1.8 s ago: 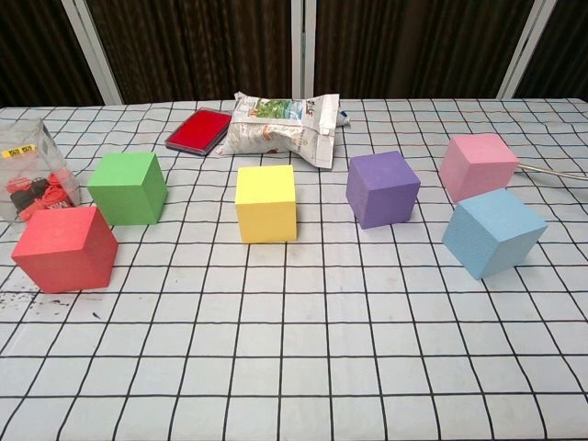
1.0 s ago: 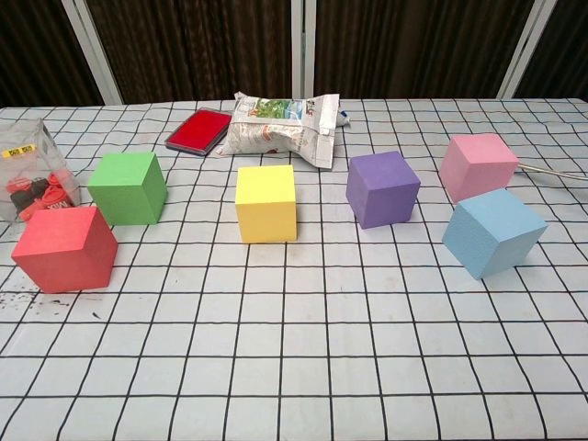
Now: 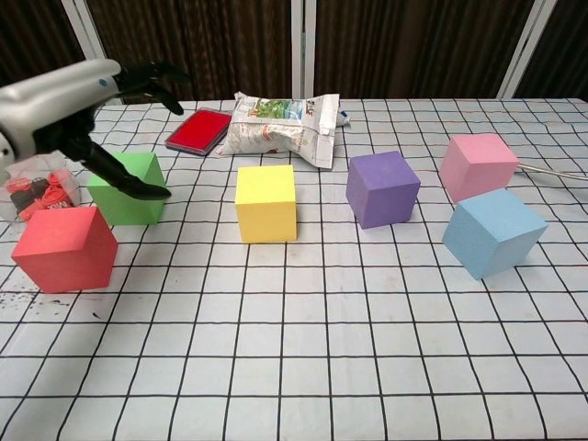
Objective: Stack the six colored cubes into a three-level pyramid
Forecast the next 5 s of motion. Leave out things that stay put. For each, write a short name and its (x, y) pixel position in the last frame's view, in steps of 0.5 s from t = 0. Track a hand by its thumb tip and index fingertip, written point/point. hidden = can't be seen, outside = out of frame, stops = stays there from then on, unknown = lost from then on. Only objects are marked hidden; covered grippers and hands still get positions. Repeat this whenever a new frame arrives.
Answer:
yellow cube: (266, 204) (266, 204) (266, 204) (279, 195) (291, 190) (294, 197) stops
left robot hand: (170, 194)/(187, 79) (231, 216)/(246, 115) (263, 223)/(274, 131) (280, 212)/(291, 119) (293, 206)/(308, 114) (295, 213)/(312, 122) (296, 218)/(313, 128) (280, 204)/(293, 107) (198, 175)/(212, 71) (117, 198)/(141, 101) (129, 203)/(155, 113)

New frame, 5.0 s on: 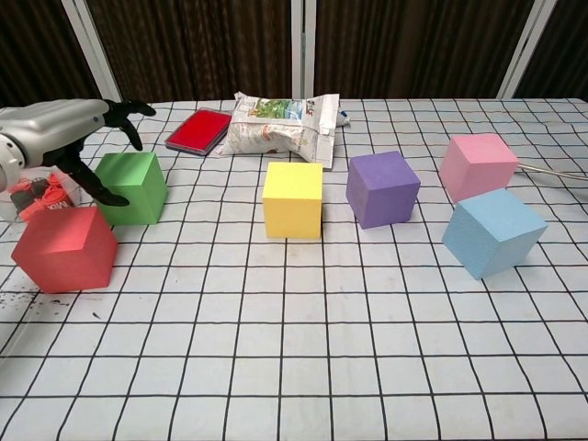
green cube: (129, 188) (150, 181) (198, 192) (222, 198) (229, 198) (233, 197) stops
left robot hand: (129, 203)/(155, 113) (153, 193)/(174, 97) (202, 205)/(227, 111) (229, 211)/(253, 119) (237, 210)/(259, 119) (241, 210)/(262, 118) (245, 213)/(265, 121) (248, 215)/(267, 122) (245, 216)/(266, 125) (164, 195)/(188, 93) outside

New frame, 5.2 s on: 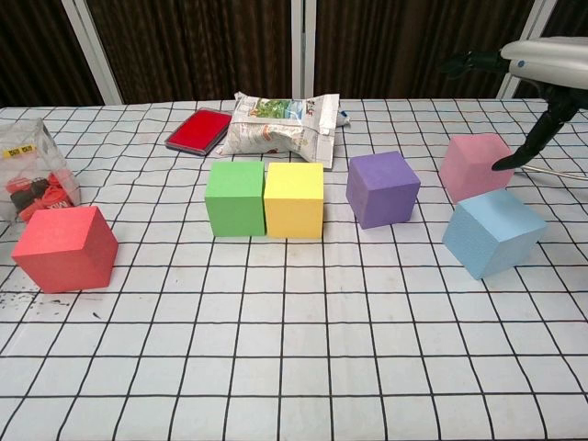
purple cube: (382, 189) (382, 189) (382, 188) (379, 183) (377, 188) (367, 199) (357, 198) (351, 198) (348, 198) stops
right robot hand: (492, 167)/(441, 68) (439, 193)/(384, 103) (402, 200)/(352, 115) (387, 193)/(344, 102) (381, 197)/(347, 103) (368, 207)/(339, 116) (358, 205)/(327, 116) (351, 205)/(319, 116) (348, 205)/(314, 117) stops

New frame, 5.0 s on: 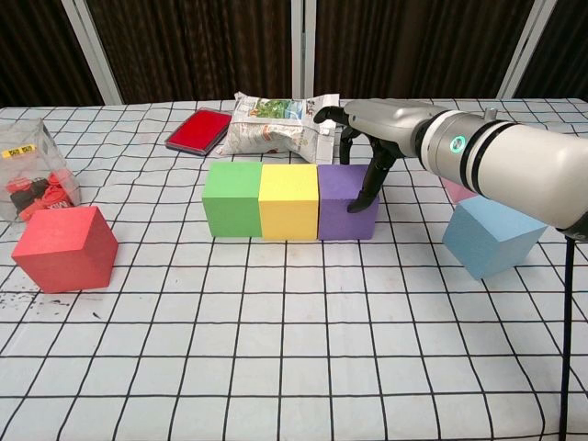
right robot hand: (347, 209)/(314, 120) (347, 207)/(314, 118) (347, 209)/(314, 121) (346, 210)/(311, 121) (348, 210)/(311, 121) (359, 193)/(326, 103) (388, 179)/(361, 94) (383, 182)/(360, 99) (374, 184)/(354, 103) stops

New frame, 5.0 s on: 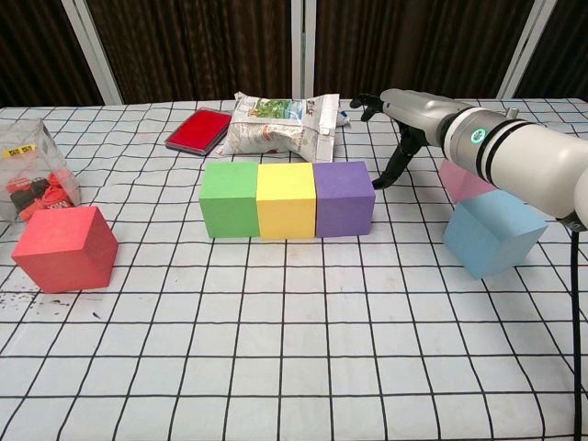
left robot hand: outside outside outside (153, 194)/(169, 81) (195, 205)/(202, 111) (212, 210)/(216, 119) (222, 213)/(226, 126) (226, 212)/(229, 127) (221, 214)/(224, 127) (223, 214)/(224, 126) (226, 214)/(226, 128)
right robot hand: (371, 186)/(351, 105) (373, 180)/(355, 96) (421, 66)/(413, 0) outside outside outside outside outside outside outside outside

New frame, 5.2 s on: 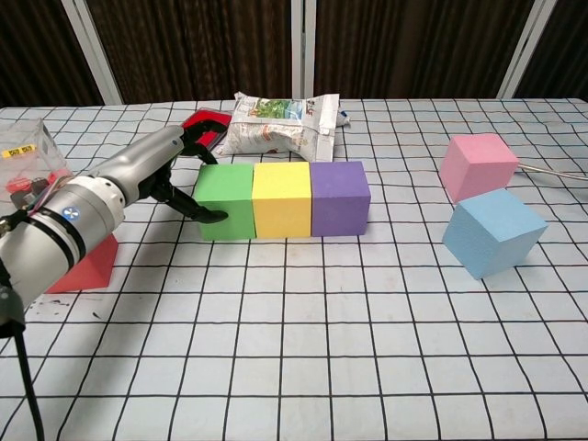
red cube: (66, 249) (66, 249) (66, 249) (66, 249) (66, 249) (66, 249) (66, 249) (66, 249) (66, 250) (92, 205) (111, 172)
left robot hand: (228, 215)/(227, 129) (230, 217)/(229, 131) (232, 220)/(230, 135) (231, 225)/(232, 137) (189, 207)/(196, 108) (84, 200)/(103, 85) (28, 249)/(57, 130) (48, 270)/(72, 156) (61, 268)/(82, 156) (90, 220)/(105, 102) (109, 185)/(121, 62)

